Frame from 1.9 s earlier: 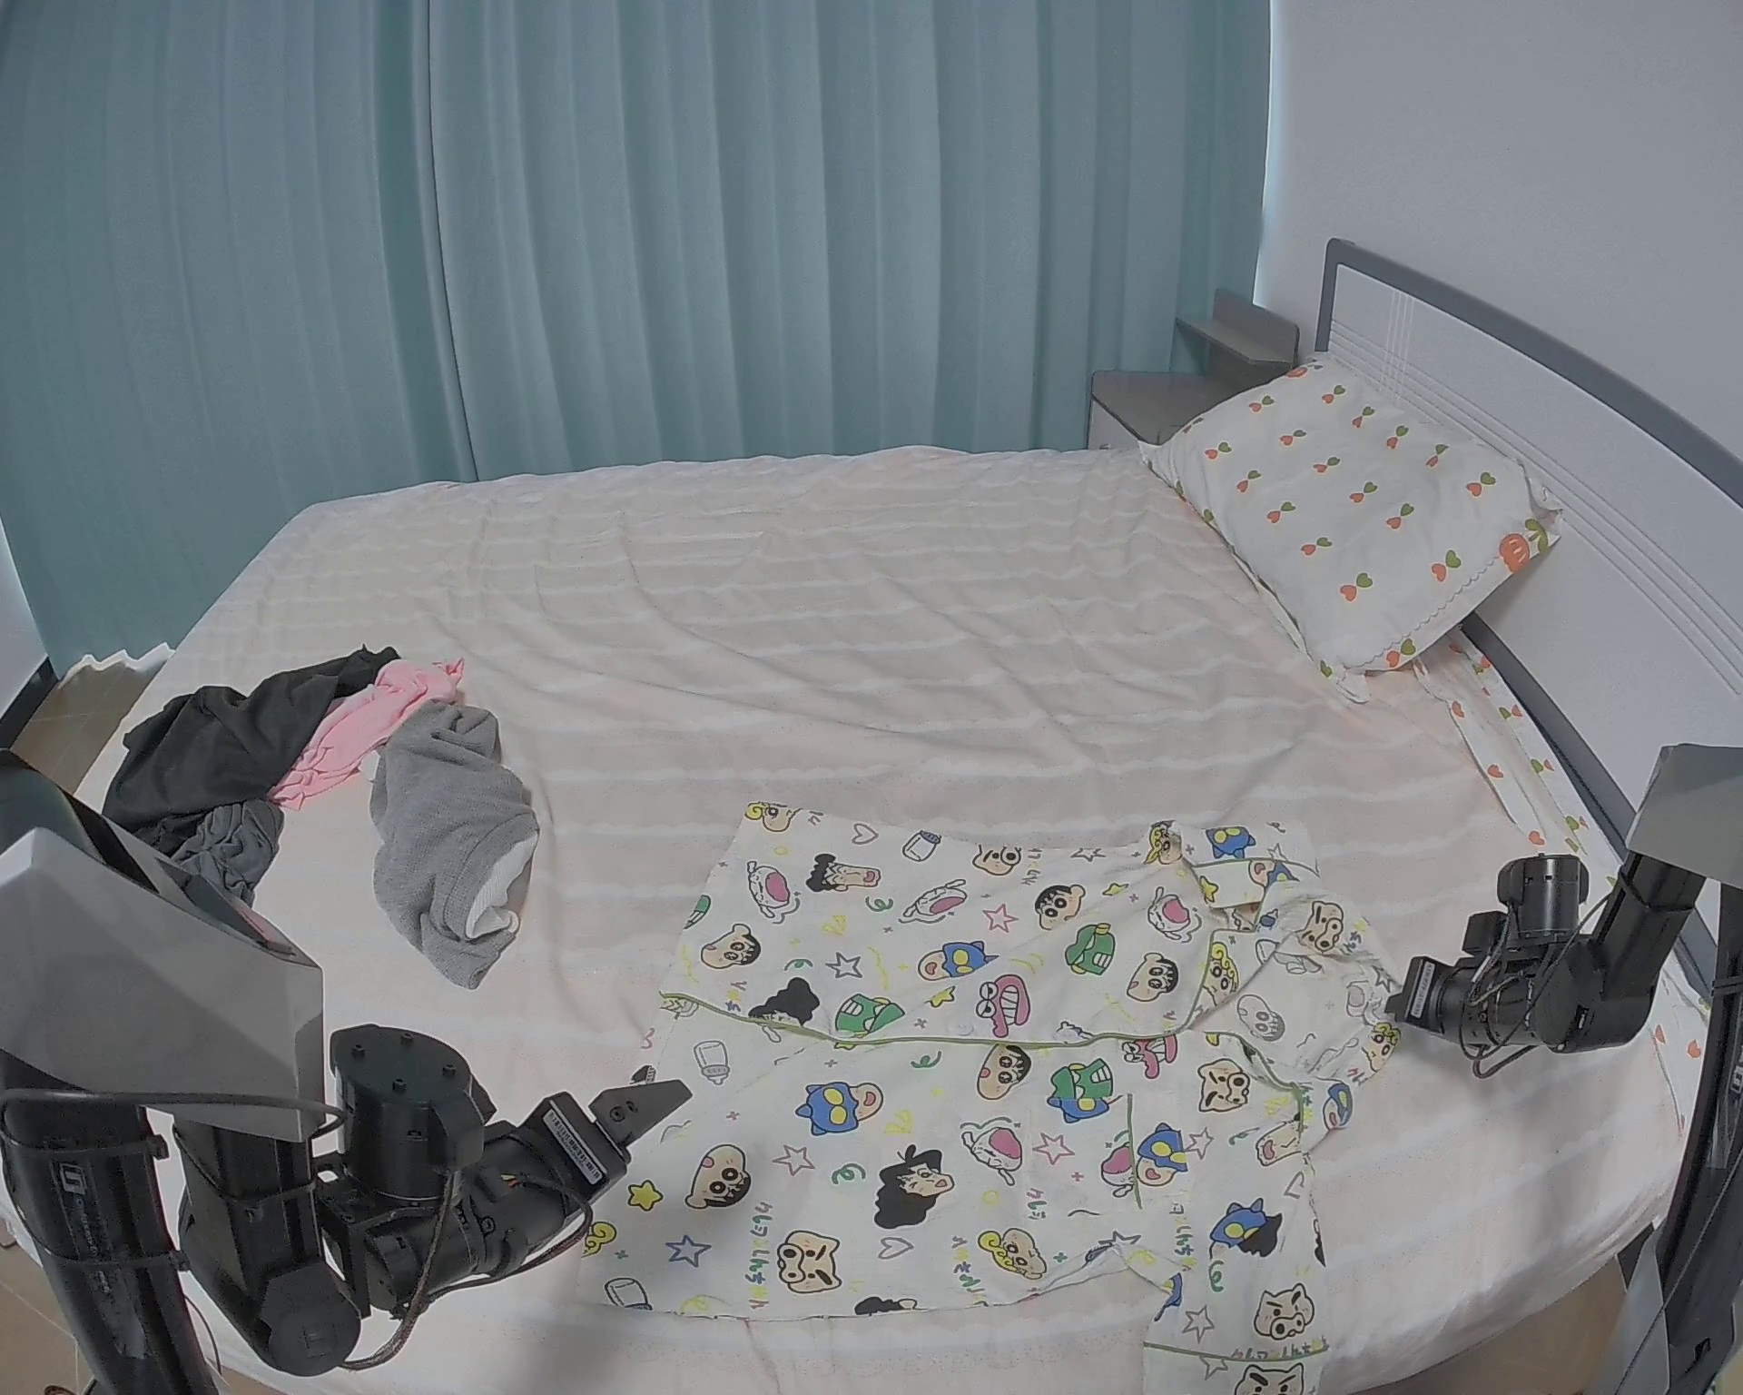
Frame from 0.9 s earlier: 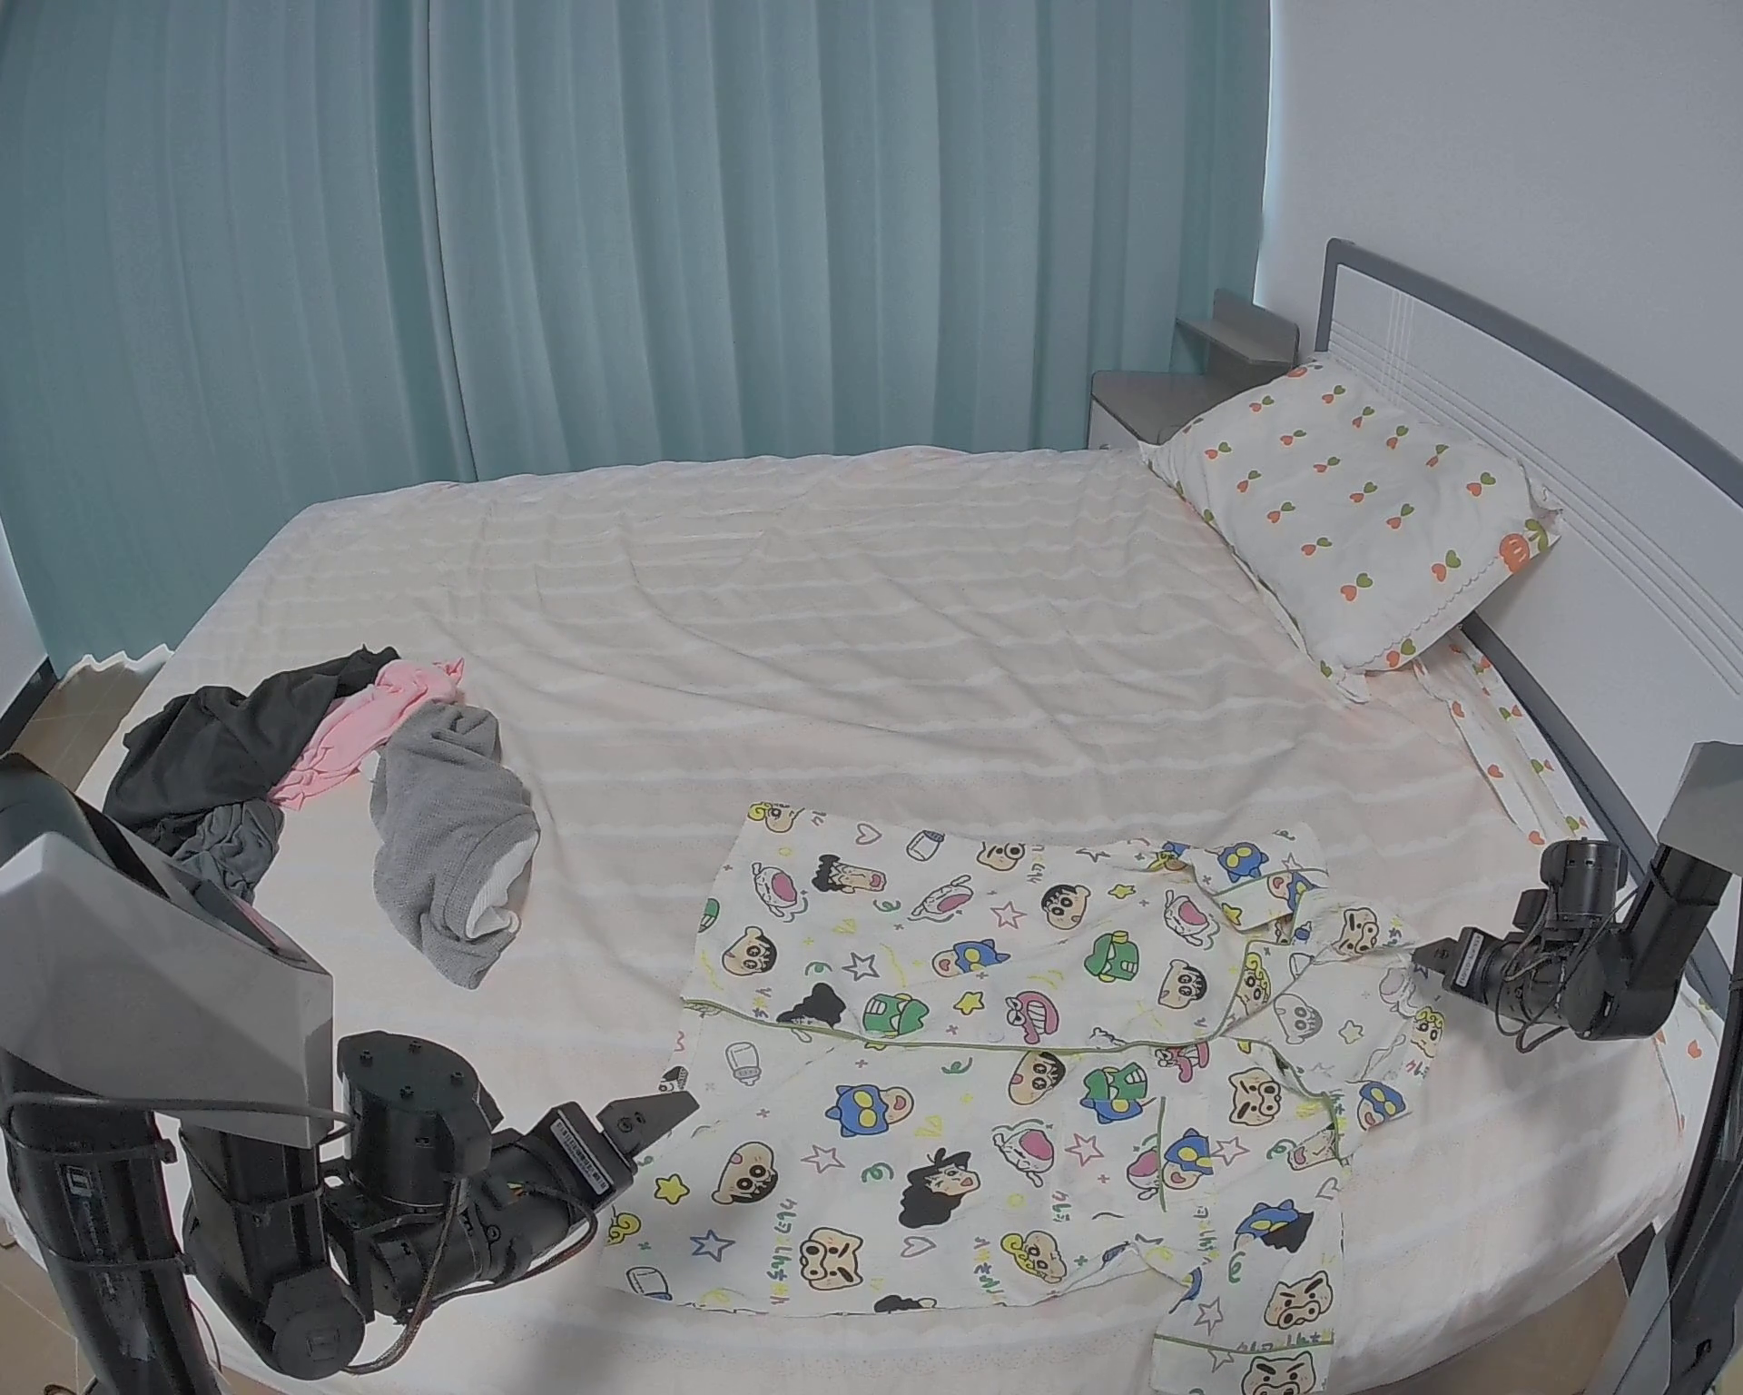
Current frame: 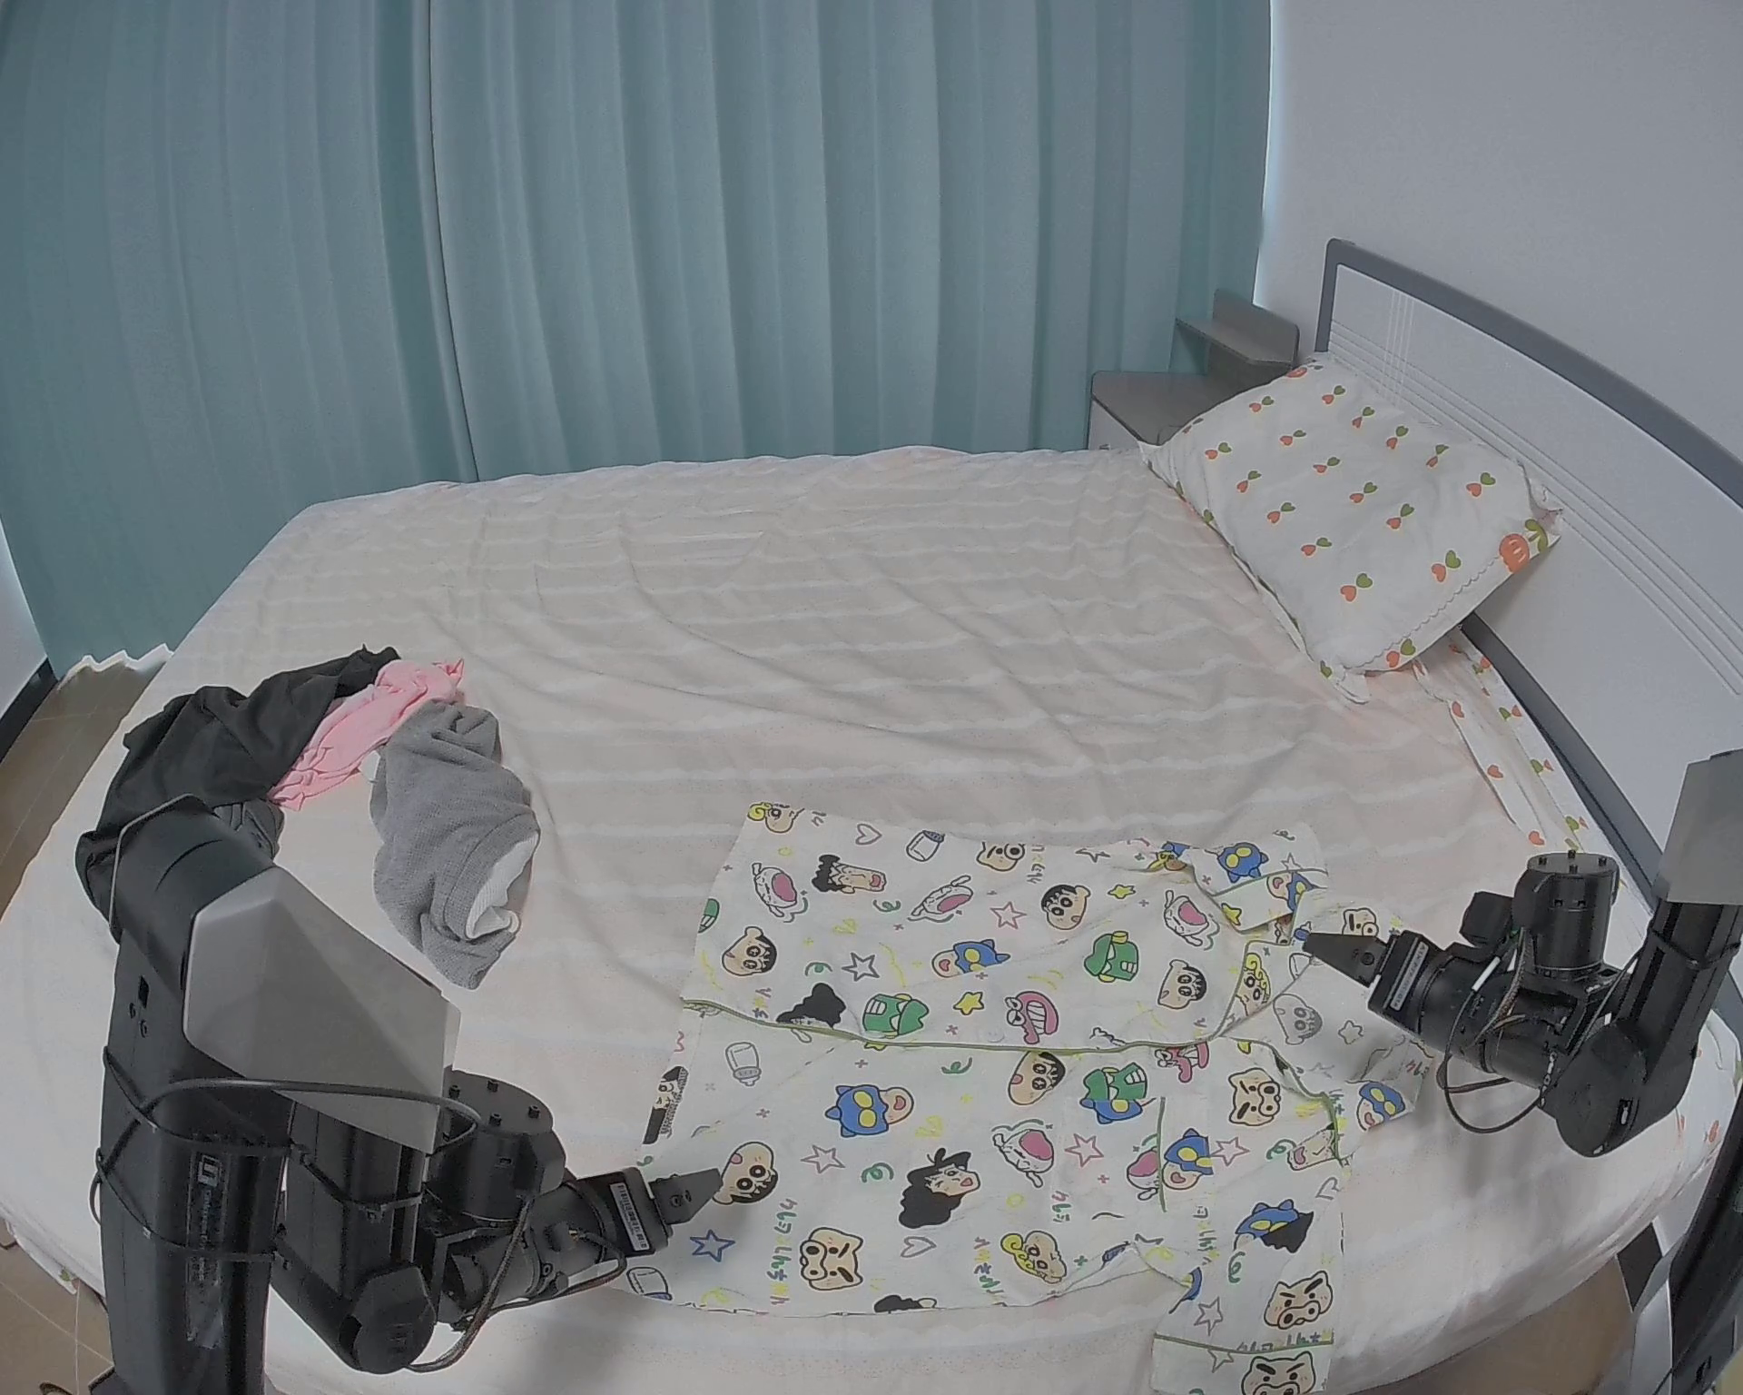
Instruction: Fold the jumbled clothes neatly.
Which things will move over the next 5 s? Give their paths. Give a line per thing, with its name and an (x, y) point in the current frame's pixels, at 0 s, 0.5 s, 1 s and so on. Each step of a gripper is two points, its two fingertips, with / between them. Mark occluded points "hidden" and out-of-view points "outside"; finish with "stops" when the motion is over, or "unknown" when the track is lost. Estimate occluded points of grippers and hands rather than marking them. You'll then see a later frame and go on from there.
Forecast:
robot's left gripper: (592, 1198)/(708, 1179) (642, 1191)/(702, 1184) (648, 1159)/(654, 1158) (720, 1153)/(727, 1152) (662, 1114)/(764, 1103) (692, 1088)/(809, 1072) (679, 1105)/(801, 1076) (652, 1104)/(780, 1087) (677, 1150)/(811, 1149) (739, 1184)/(877, 1175) (719, 1148)/(855, 1122)
robot's right gripper: (1301, 939)/(1372, 987) (1249, 929)/(1313, 986) (1218, 977)/(1287, 1026) (1214, 991)/(1284, 1040) (1206, 1000)/(1278, 1047) stops

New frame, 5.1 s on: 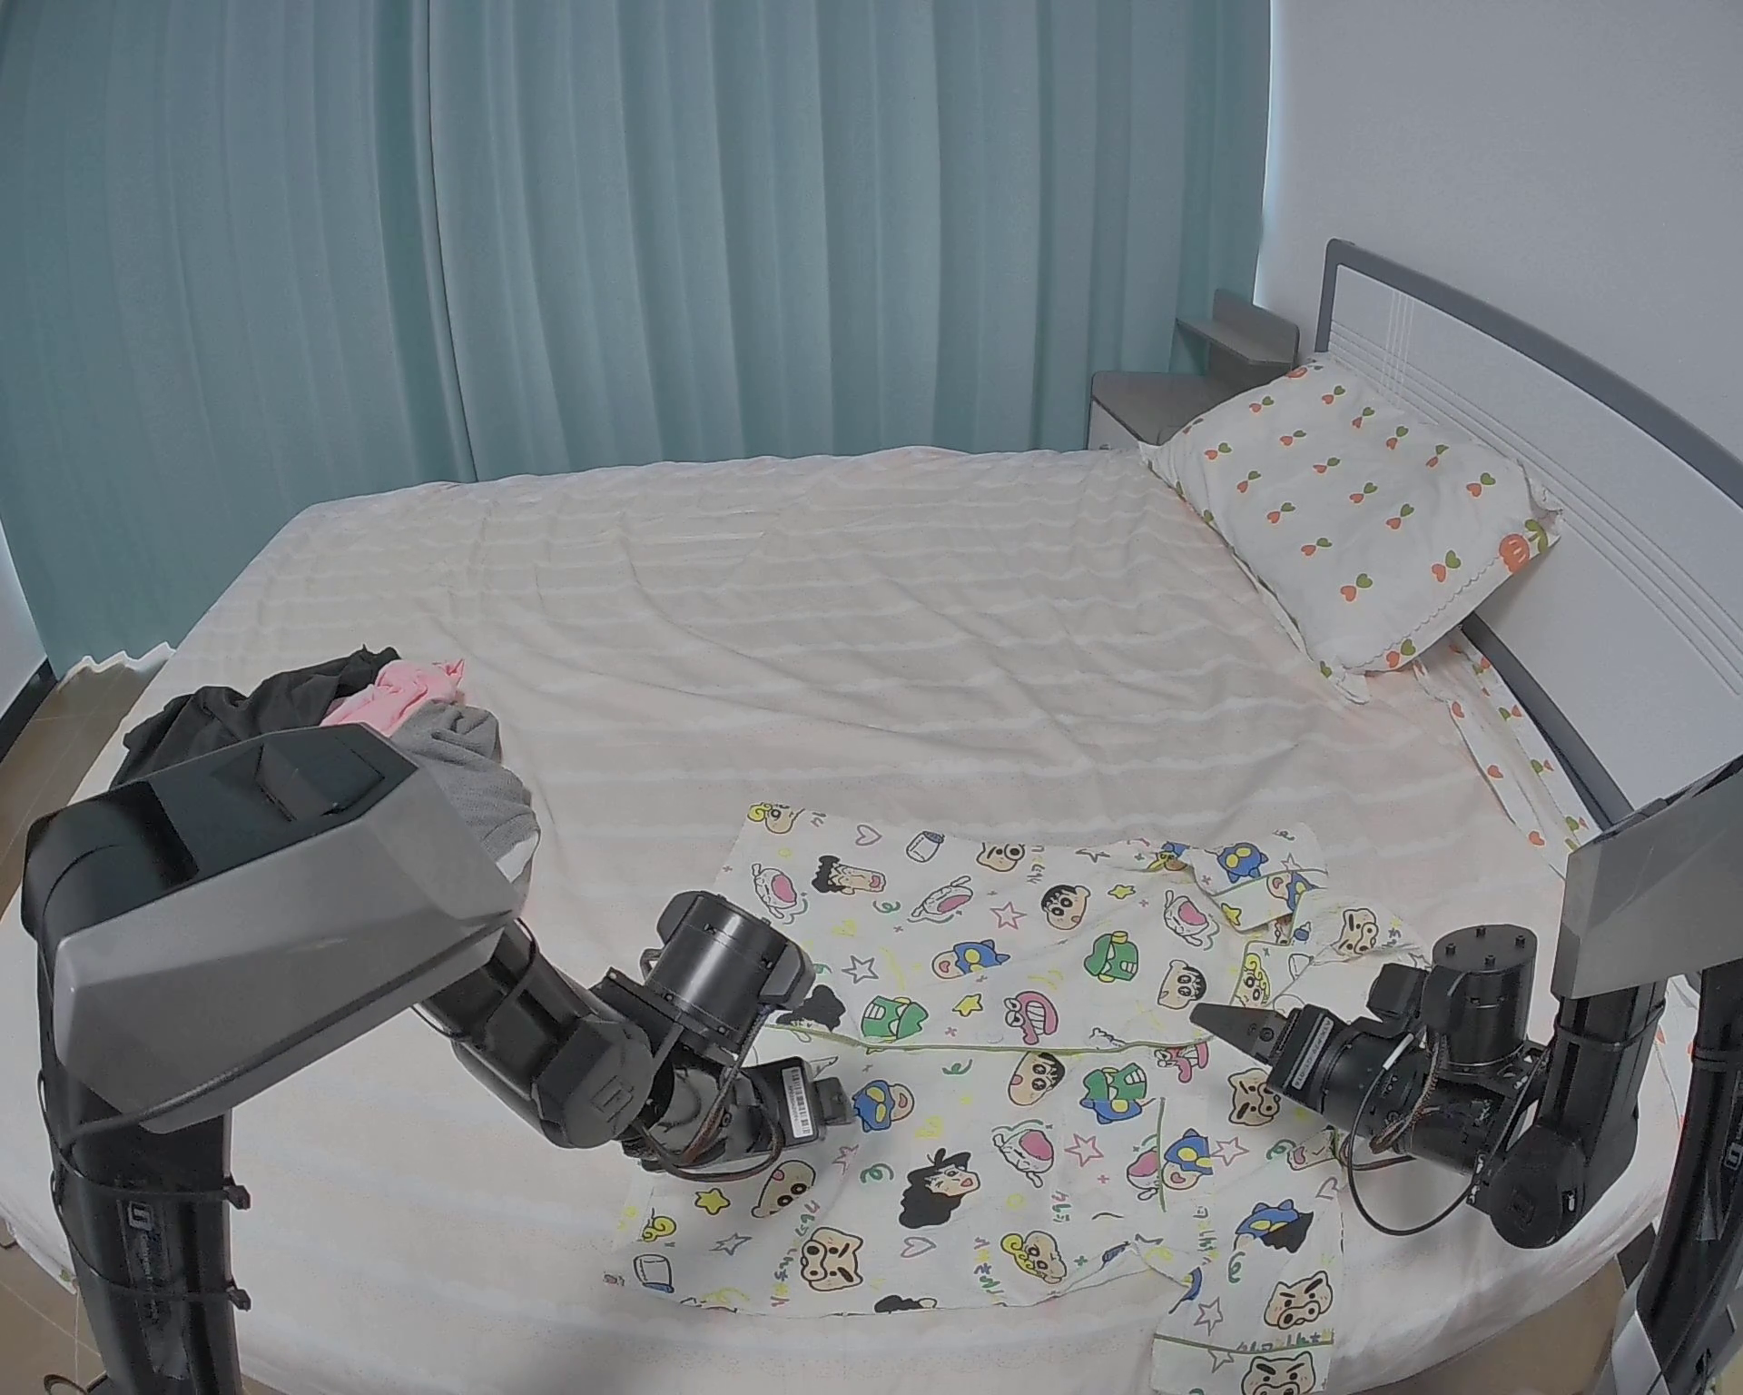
robot's left gripper: (698, 1142)/(832, 1115) (666, 1111)/(798, 1097) (638, 1100)/(768, 1095) (669, 1134)/(803, 1143) (749, 1192)/(889, 1192) (753, 1162)/(889, 1125) (705, 1149)/(843, 1137) (763, 1146)/(794, 1149) (775, 1135)/(781, 1135) (725, 1159)/(859, 1164) (768, 1187)/(800, 1191)

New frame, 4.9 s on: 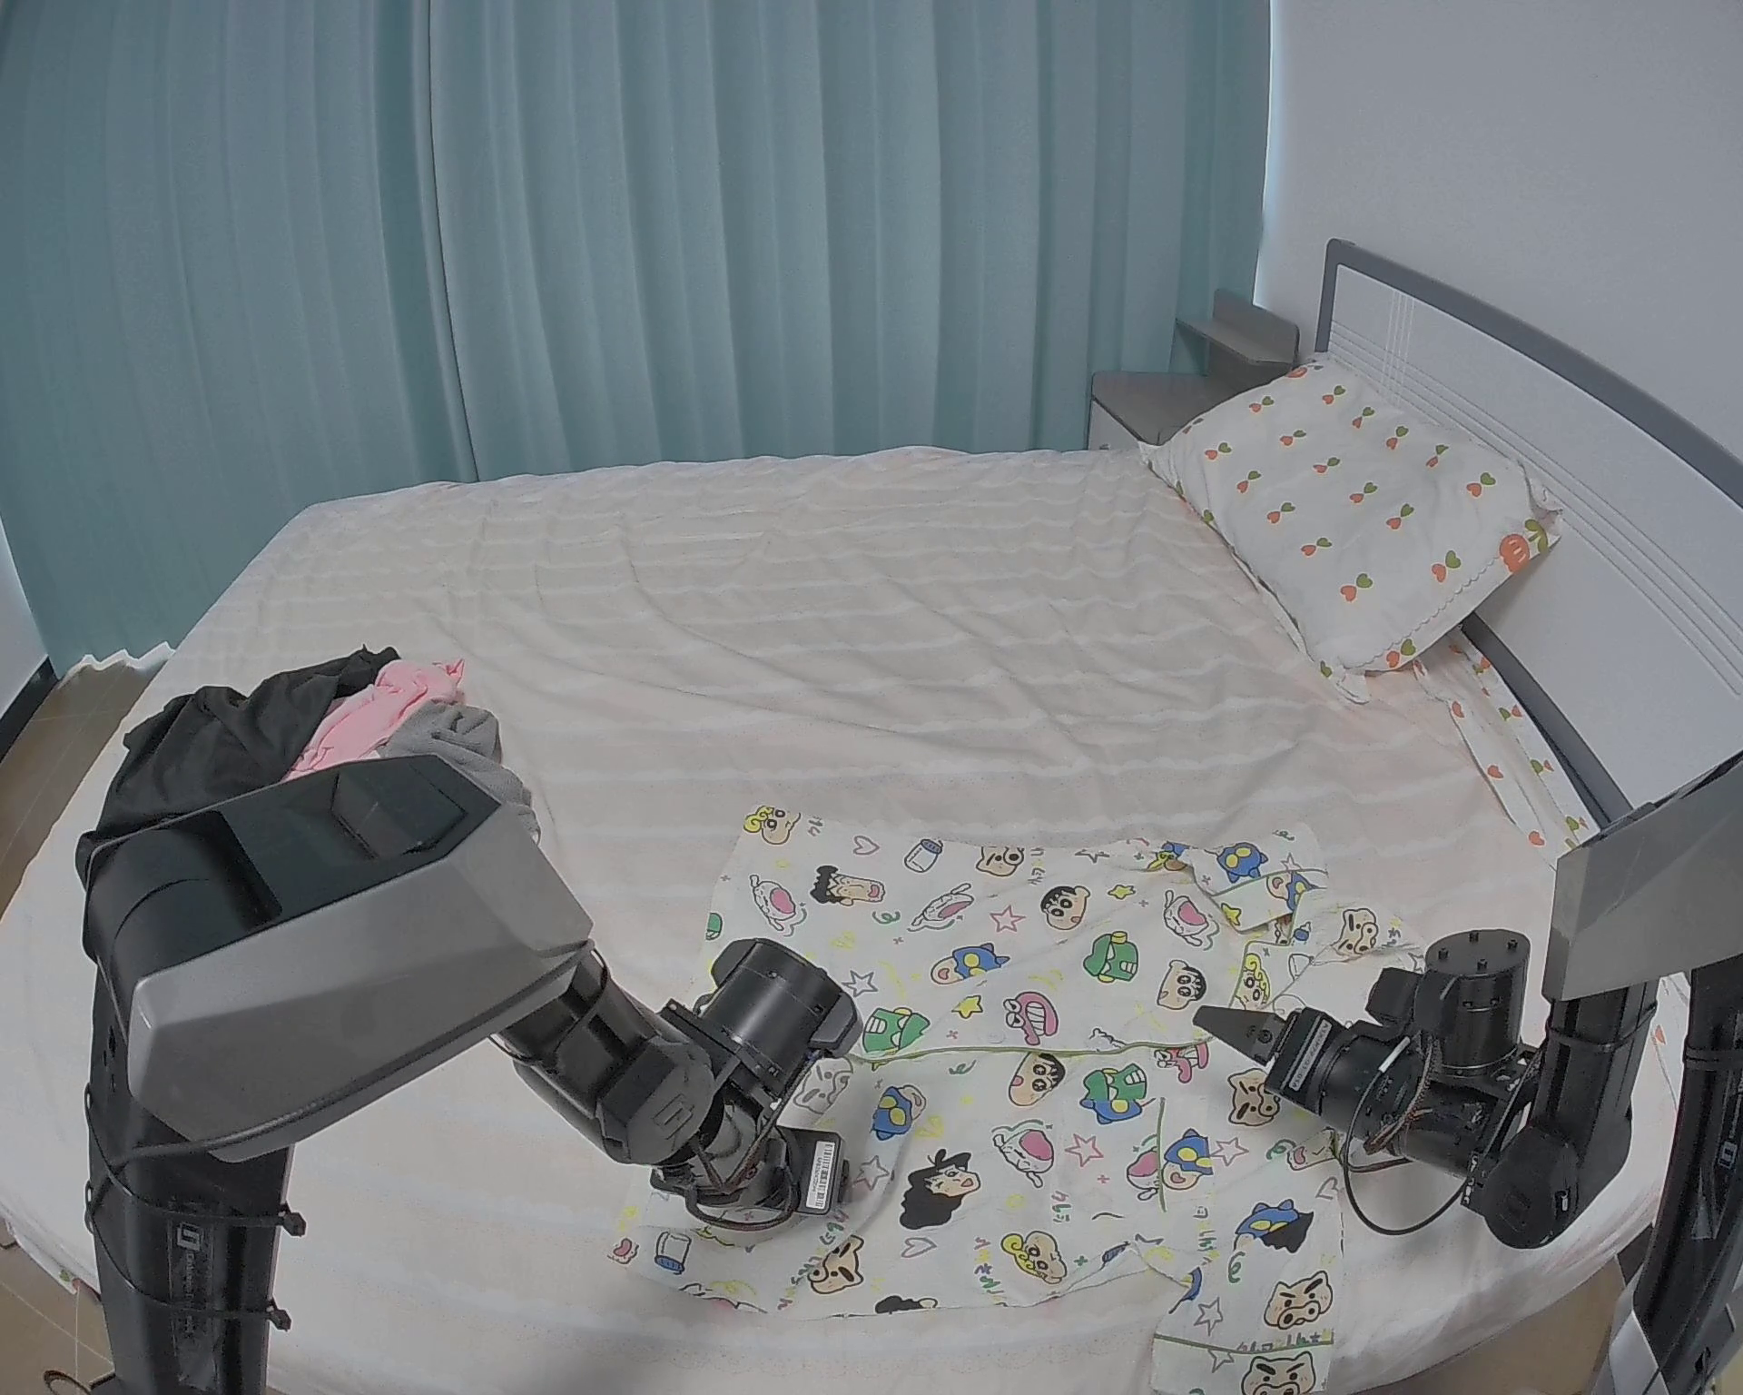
robot's left gripper: (741, 1181)/(827, 1194) (776, 1184)/(783, 1184) (713, 1099)/(719, 1099) (690, 1039)/(696, 1038) (690, 1089)/(696, 1088) (623, 1120)/(690, 1102) (596, 1129)/(718, 1091) (669, 1120)/(689, 1114) (680, 1036)/(684, 1035) (664, 1038)/(689, 1028) (605, 1082)/(719, 1035)

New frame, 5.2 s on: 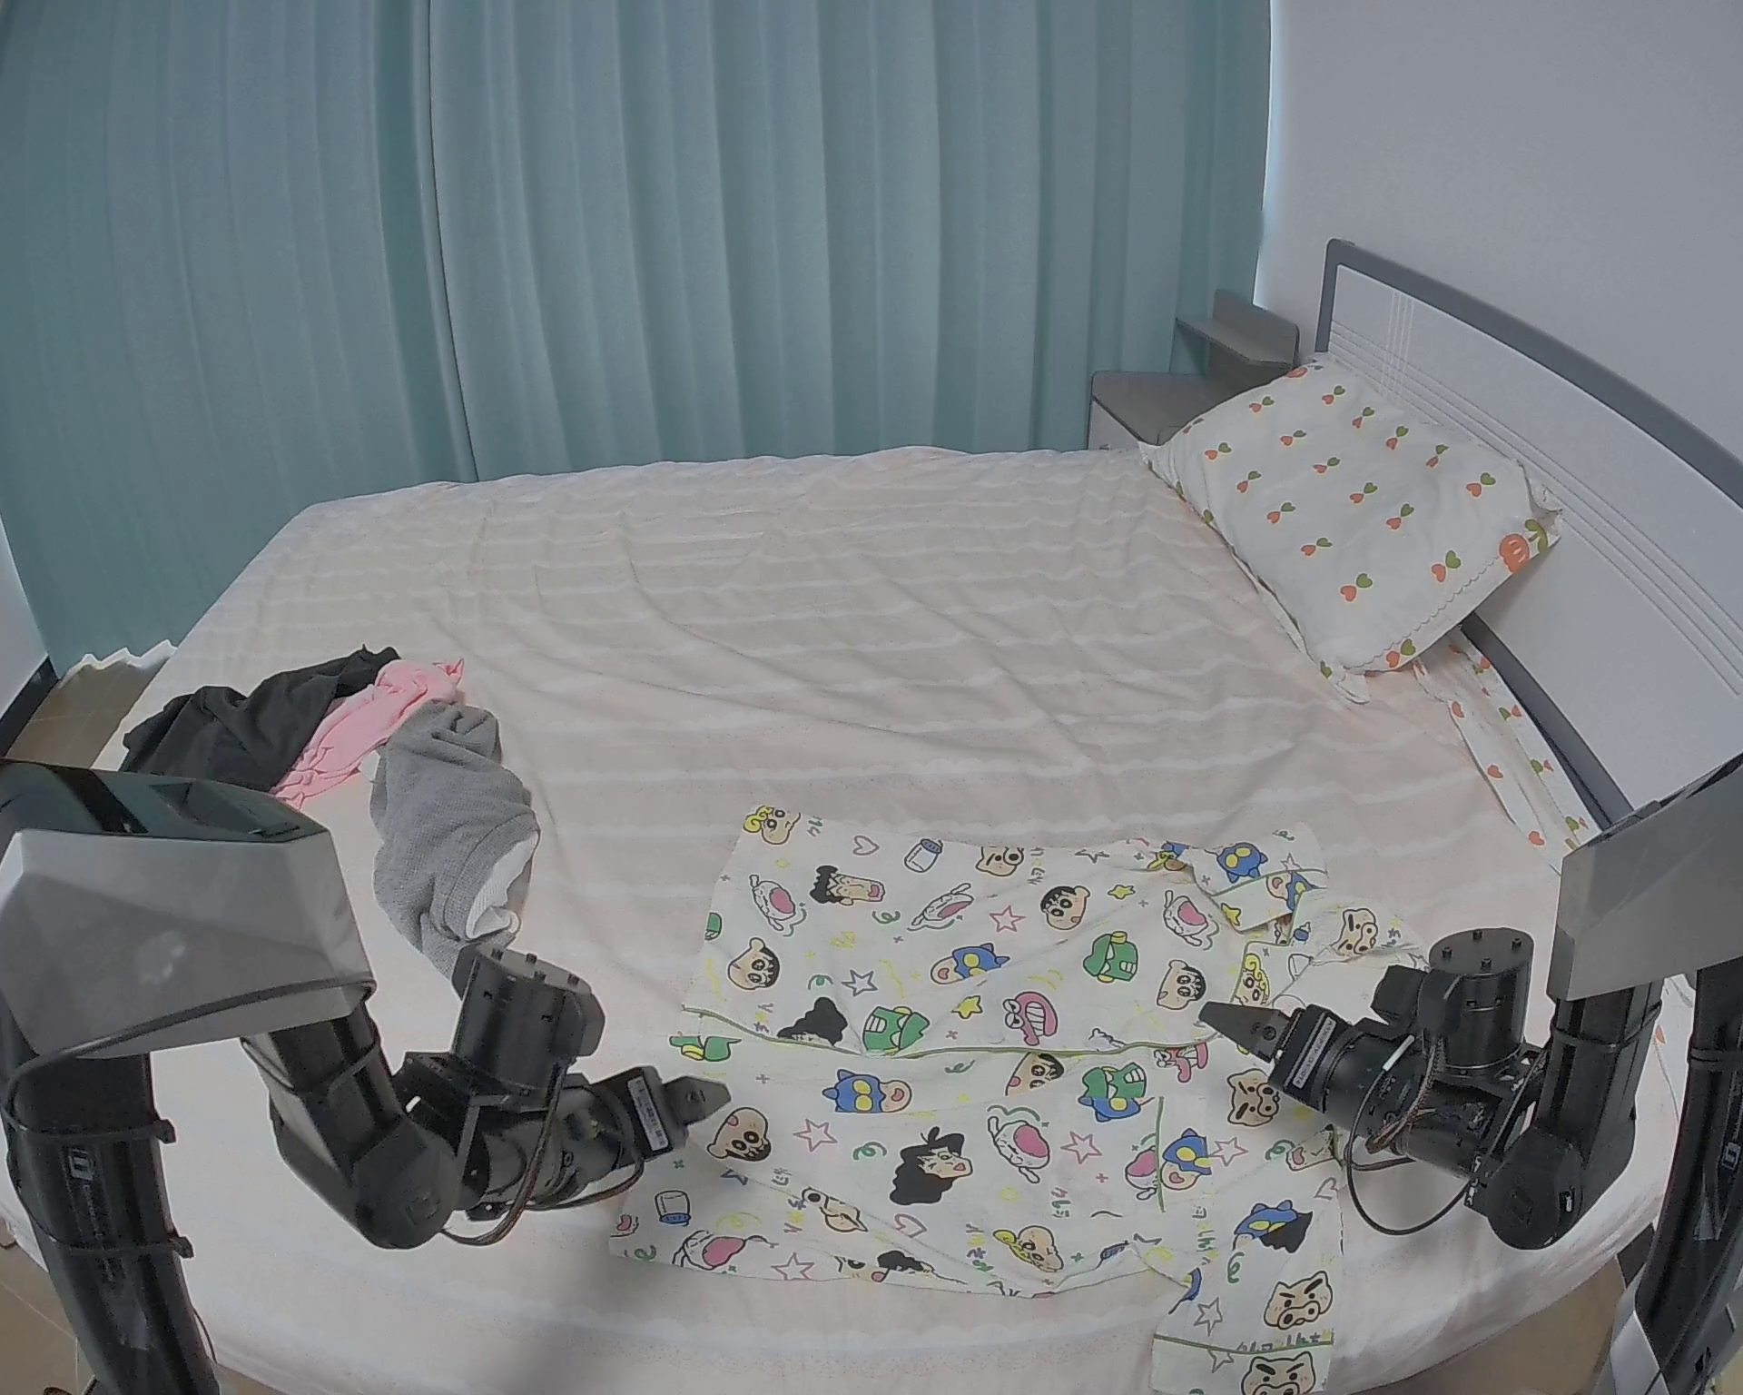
white cartoon-print pajama shirt: (1035, 1065) (1035, 1065) (1031, 1038) (1025, 959) (1016, 916) stops
robot's left gripper: (598, 1150)/(715, 1111) (599, 1199)/(716, 1168) (605, 1208)/(721, 1176) (593, 1219)/(707, 1188) (623, 1162)/(723, 1114) (619, 1181)/(719, 1134) (614, 1185)/(714, 1137) (609, 1185)/(710, 1138) (607, 1129)/(707, 1079) (607, 1095)/(720, 1073) (644, 979)/(756, 979)
robot's right gripper: (1209, 1009)/(1286, 1057) (1206, 1011)/(1284, 1057) (1214, 1041)/(1300, 1072) (1226, 1144)/(1322, 1140) (1203, 1110)/(1296, 1109) (1215, 1126)/(1308, 1118) (1268, 1151)/(1272, 1150) (1338, 1190)/(1342, 1188) (1352, 1190)/(1356, 1189) (1285, 1204)/(1371, 1184) (1298, 1146)/(1388, 1136)

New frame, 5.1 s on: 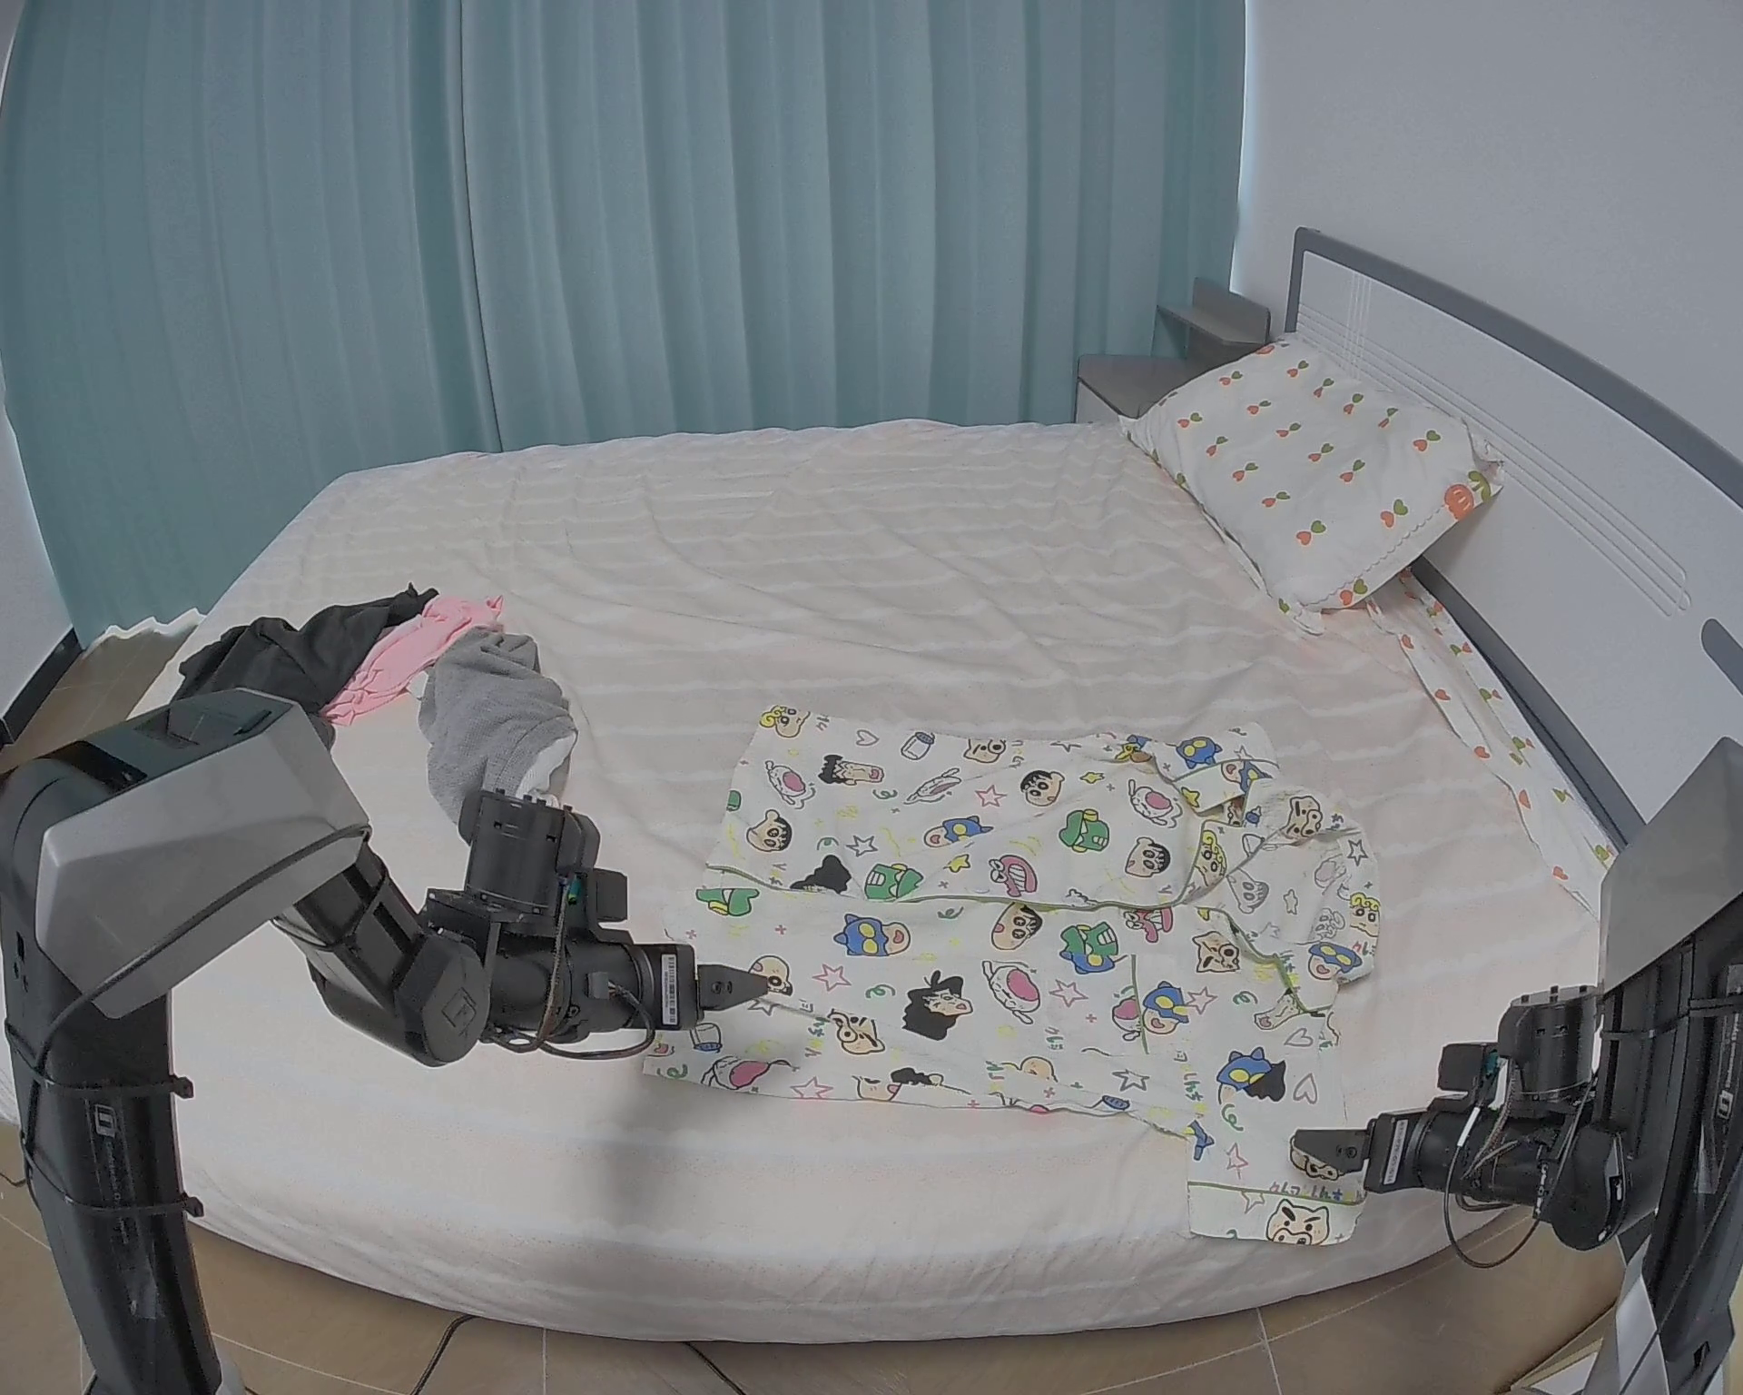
robot's left gripper: (652, 990)/(762, 994) (660, 1028)/(766, 1053) (659, 1043)/(765, 1071) (662, 1076)/(767, 1106) (622, 1125)/(723, 1172) (613, 1068)/(718, 1085) (647, 1052)/(758, 1065) (668, 1053)/(776, 1066) (705, 1069)/(711, 1069) (679, 1127)/(684, 1127) (669, 1148)/(675, 1149)

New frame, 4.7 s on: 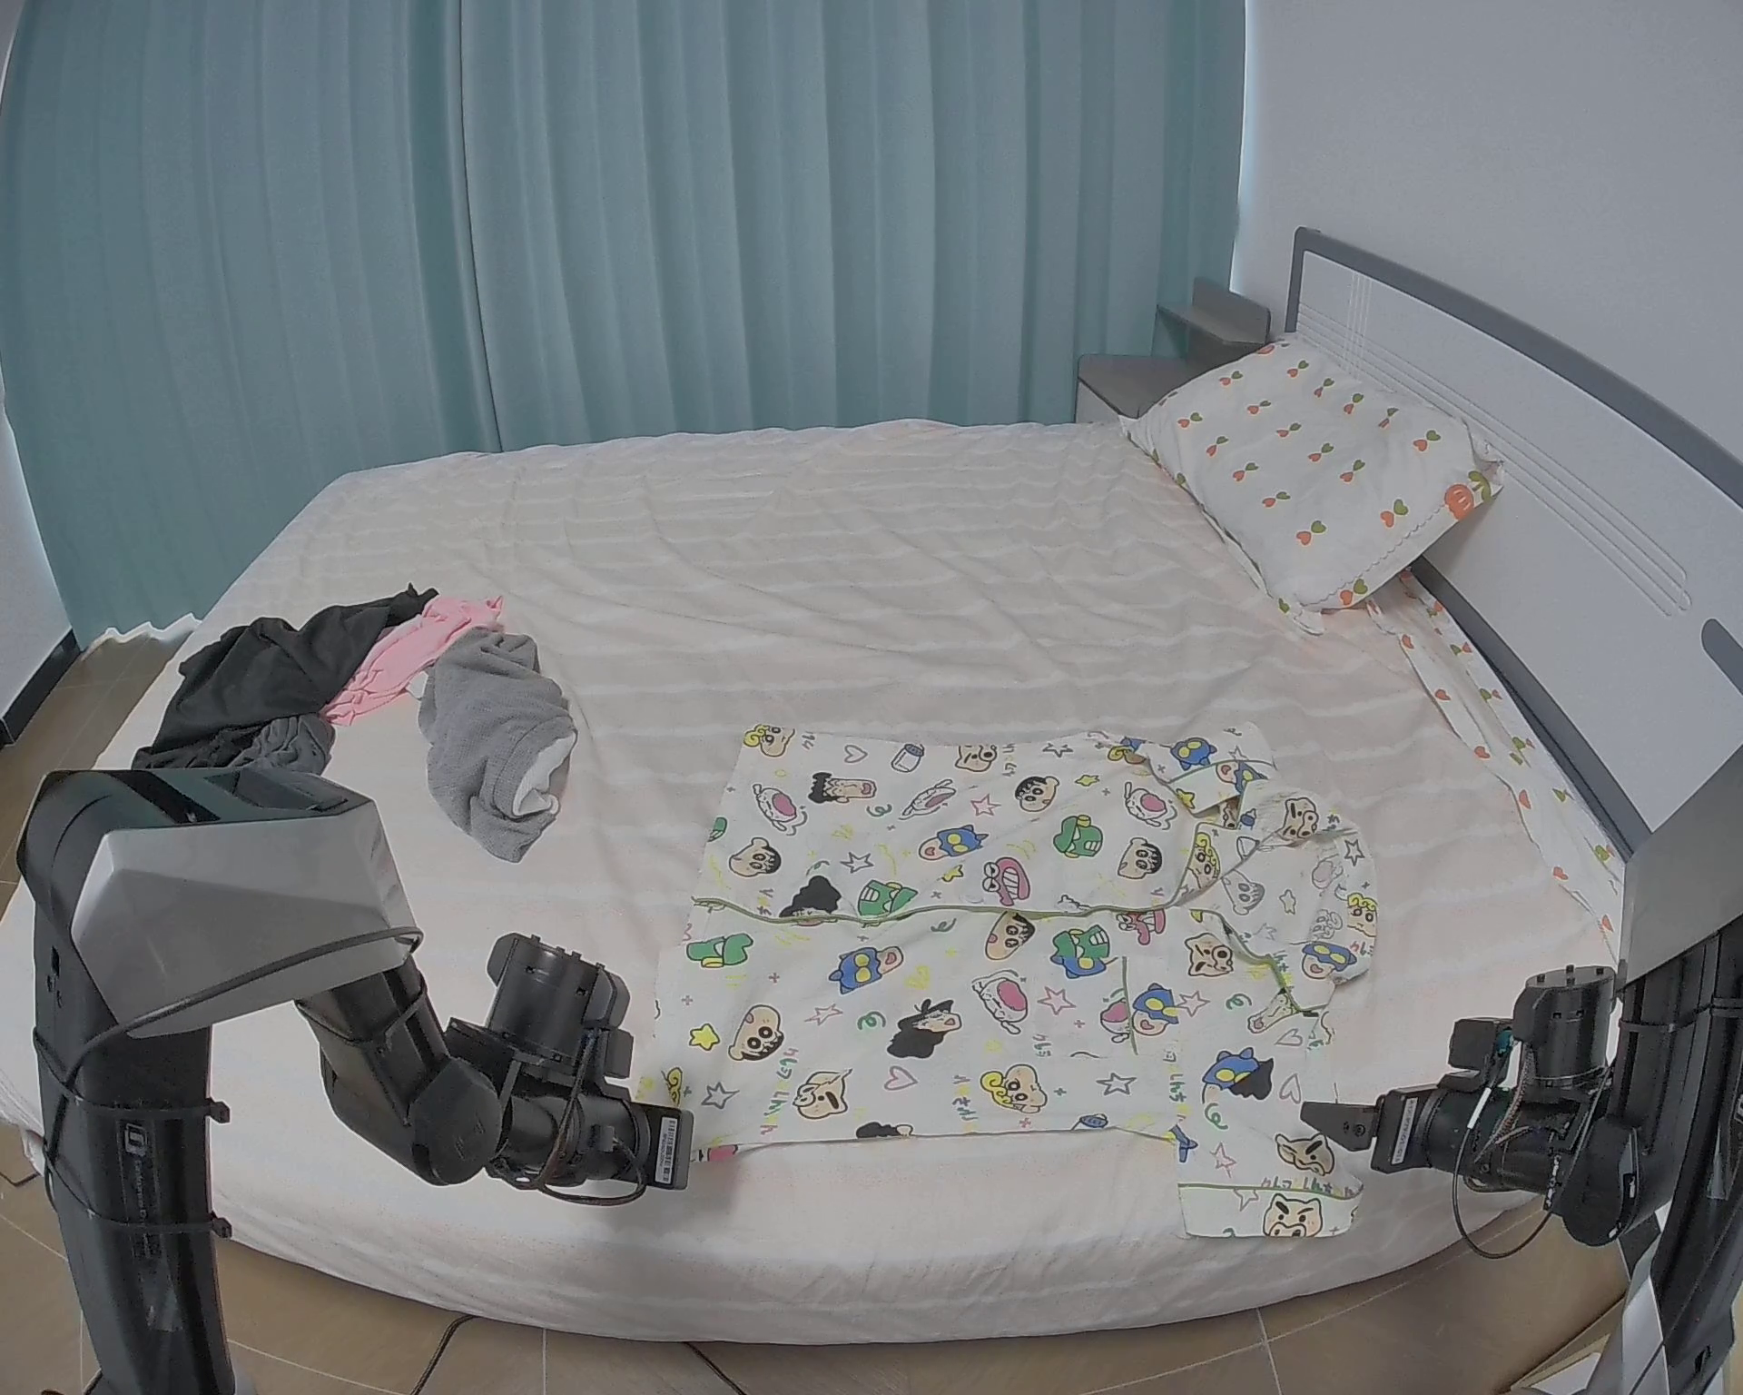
robot's left gripper: (671, 1145)/(676, 1146) (669, 1148)/(674, 1149) (668, 1152)/(673, 1153) (655, 1167)/(660, 1167) (649, 1182)/(655, 1183) (656, 1183)/(661, 1184) (654, 1174)/(659, 1175) (653, 1173)/(659, 1174) (650, 1177)/(656, 1178) (639, 1194)/(645, 1195) (626, 1197)/(653, 1203)
robot's right gripper: (1308, 1108)/(1399, 1098) (1292, 1125)/(1378, 1118) (1272, 1124)/(1288, 1121) (1284, 1181)/(1288, 1180) (1275, 1199)/(1288, 1196) (1243, 1152)/(1327, 1136) (1249, 1098)/(1333, 1082) (1205, 1103)/(1279, 1100) (1251, 1092)/(1255, 1092) (1273, 1116)/(1277, 1116) (1263, 1123)/(1296, 1120)

